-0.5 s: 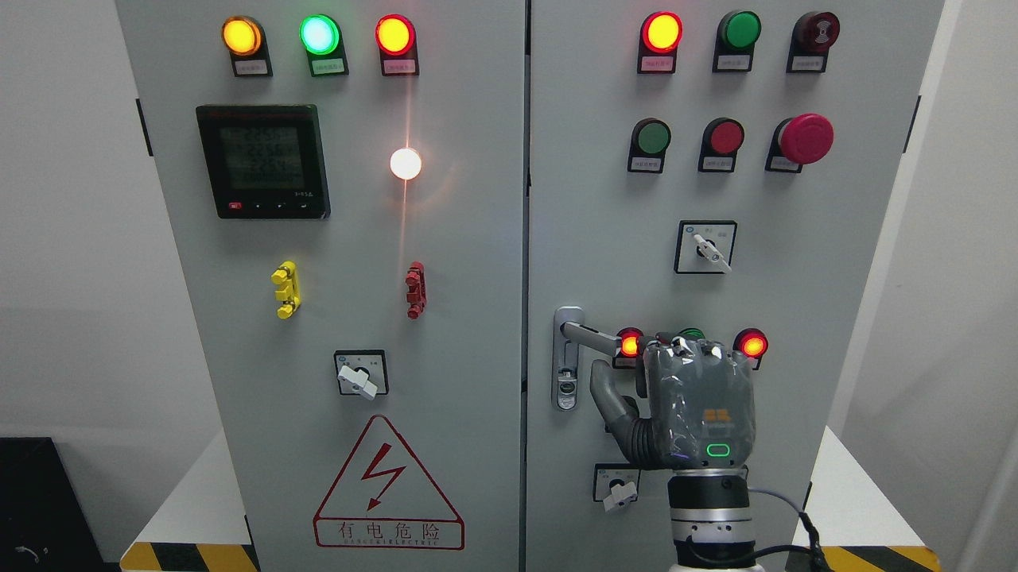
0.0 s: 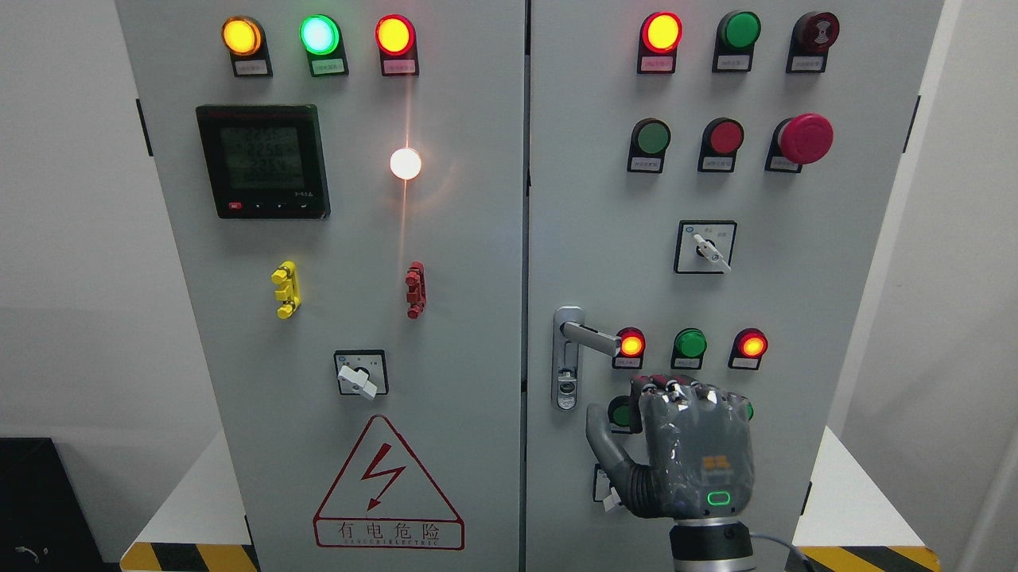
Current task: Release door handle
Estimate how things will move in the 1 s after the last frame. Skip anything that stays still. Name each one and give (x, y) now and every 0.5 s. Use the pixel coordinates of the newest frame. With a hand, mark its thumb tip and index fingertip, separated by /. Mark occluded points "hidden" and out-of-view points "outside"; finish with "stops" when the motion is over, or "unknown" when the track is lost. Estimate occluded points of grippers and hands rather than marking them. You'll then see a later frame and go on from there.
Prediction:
grey five-fingered robot hand: (593, 407)/(635, 386) (611, 450)/(641, 416) (643, 470)/(676, 397)

